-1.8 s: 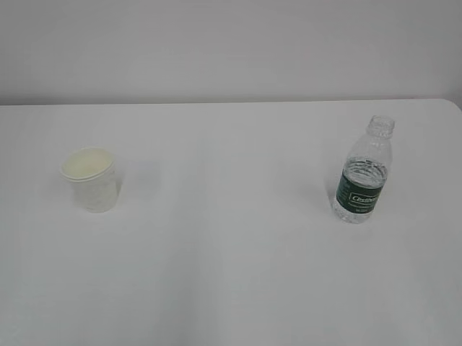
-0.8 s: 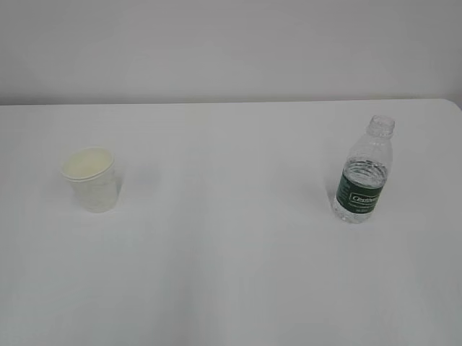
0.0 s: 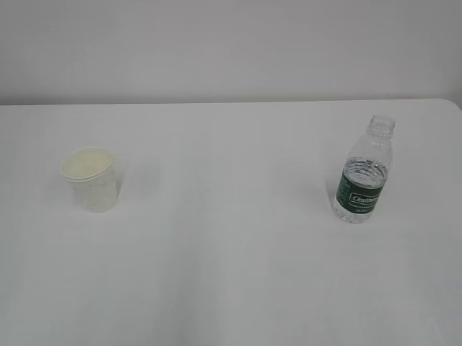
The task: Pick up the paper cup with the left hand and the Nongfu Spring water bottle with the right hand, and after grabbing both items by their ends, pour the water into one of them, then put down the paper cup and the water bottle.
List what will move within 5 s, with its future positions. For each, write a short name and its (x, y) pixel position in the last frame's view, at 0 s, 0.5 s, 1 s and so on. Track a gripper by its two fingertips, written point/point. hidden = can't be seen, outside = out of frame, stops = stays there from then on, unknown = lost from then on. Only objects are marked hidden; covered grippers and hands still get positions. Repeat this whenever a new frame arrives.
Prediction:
robot's left gripper: outside outside outside outside outside outside outside outside outside outside outside/(9, 118)
robot's right gripper: outside outside outside outside outside outside outside outside outside outside (455, 96)/outside

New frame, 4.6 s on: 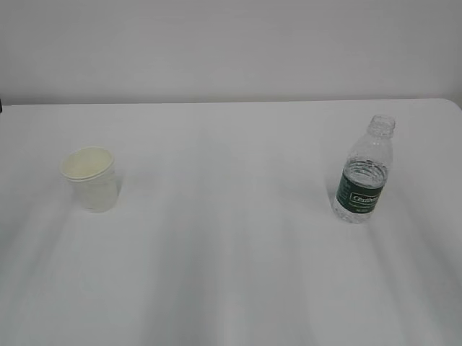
robot's left gripper: outside outside/(12, 118) (5, 125)/(40, 128) (13, 133)/(47, 136) (16, 148)/(48, 151) (51, 195)/(80, 200) (55, 206)/(84, 211) (50, 204)/(81, 209) (50, 196)/(87, 201) (51, 191)/(88, 196) (51, 191)/(88, 196)
robot's right gripper: outside (456, 89)/outside (456, 104)/outside (453, 137)/outside (408, 158)/(454, 149) (385, 176)/(428, 168) (375, 175)/(415, 168) (384, 166)/(426, 160) (371, 194)/(411, 188) (354, 205)/(396, 196) (346, 199)/(386, 191)

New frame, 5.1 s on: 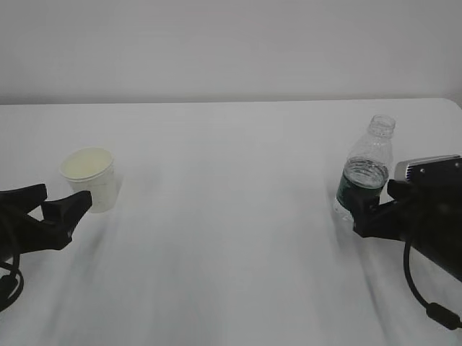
clear water bottle with green label: (365, 173) (365, 173) (365, 173) (364, 171) (364, 169) (365, 168) (366, 166) (368, 164) (363, 164) (367, 157) (378, 155)
robot's right gripper: (343, 195)/(383, 187) (334, 197)/(371, 192) (326, 187)/(362, 183) (327, 183)/(363, 179) (328, 180)/(363, 176) (326, 179)/(361, 175) (330, 177)/(365, 174) (333, 176)/(361, 173) (332, 178)/(359, 172) (327, 181)/(352, 172) (341, 170)/(368, 161)

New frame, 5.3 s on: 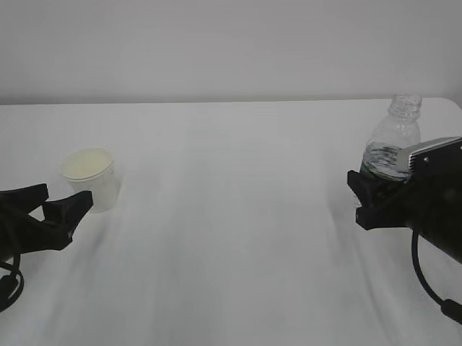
white paper cup: (91, 180) (91, 180) (91, 180) (91, 180) (91, 180) (91, 180) (91, 180) (91, 180) (93, 179) (109, 178) (131, 177)
clear water bottle with green label: (388, 159) (398, 148) (399, 143) (401, 142) stops
robot's left gripper: (53, 191)/(89, 196) (60, 193)/(99, 201) (65, 212)/(105, 219) (65, 209)/(106, 211) (73, 196)/(112, 197) (82, 194)/(120, 195) (89, 186)/(125, 187) (93, 177)/(127, 178) (97, 177)/(123, 177) (113, 179)/(137, 182) (141, 174)/(161, 182)
robot's right gripper: (350, 176)/(378, 167) (357, 162)/(387, 151) (357, 162)/(386, 152) (359, 162)/(390, 151) (360, 162)/(390, 151) (360, 162)/(390, 151) (360, 162)/(391, 150) stops

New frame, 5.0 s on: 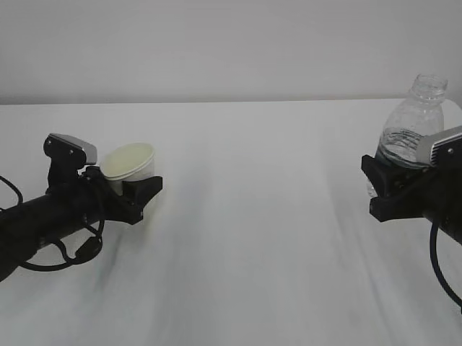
white paper cup: (131, 177) (166, 194) (218, 211) (265, 209) (287, 221) (300, 233) (313, 246) (320, 252) (320, 252) (321, 252) (323, 249)
clear water bottle with green label: (404, 142) (415, 143) (424, 159) (438, 166) (449, 152) (447, 153) (444, 154) (441, 157) (438, 159) (436, 163) (435, 167)
robot's left gripper: (141, 174)/(161, 182) (182, 191)/(198, 205) (233, 206)/(248, 226) (279, 205)/(295, 230) (305, 221)/(322, 250) (324, 239)/(342, 272) (331, 243)/(348, 278) (332, 246)/(349, 281) stops
robot's right gripper: (364, 161)/(394, 151) (374, 163)/(405, 154) (379, 184)/(411, 175) (393, 179)/(427, 170) (408, 175)/(444, 164) (406, 174)/(441, 160) (405, 177)/(439, 157) (406, 180)/(439, 156) (407, 185)/(437, 156) (409, 186)/(436, 155) (410, 188)/(435, 155)

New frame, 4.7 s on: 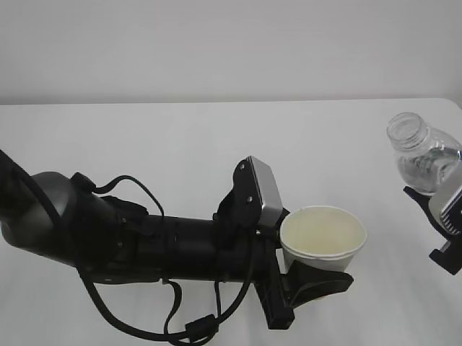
white paper cup: (321, 252) (324, 248) (327, 243) (330, 239) (347, 256) (352, 259) (354, 257) stops
clear water bottle with green label: (435, 165) (434, 168) (433, 172) (432, 175) (432, 176) (431, 177) (430, 178) stops
robot's left gripper: (333, 246)/(350, 281) (335, 245)/(351, 281) (337, 244)/(354, 280) (344, 232)/(361, 268) (360, 261)/(377, 300) (369, 247)/(389, 282) (369, 249)/(389, 284) stops
robot's right gripper: (409, 188)/(436, 155) (410, 189)/(434, 155) (412, 189)/(433, 154) (412, 189)/(433, 154) (412, 189)/(433, 154) (413, 190)/(432, 153) (414, 190)/(430, 153) (417, 185)/(432, 148) (420, 180)/(435, 142) stops

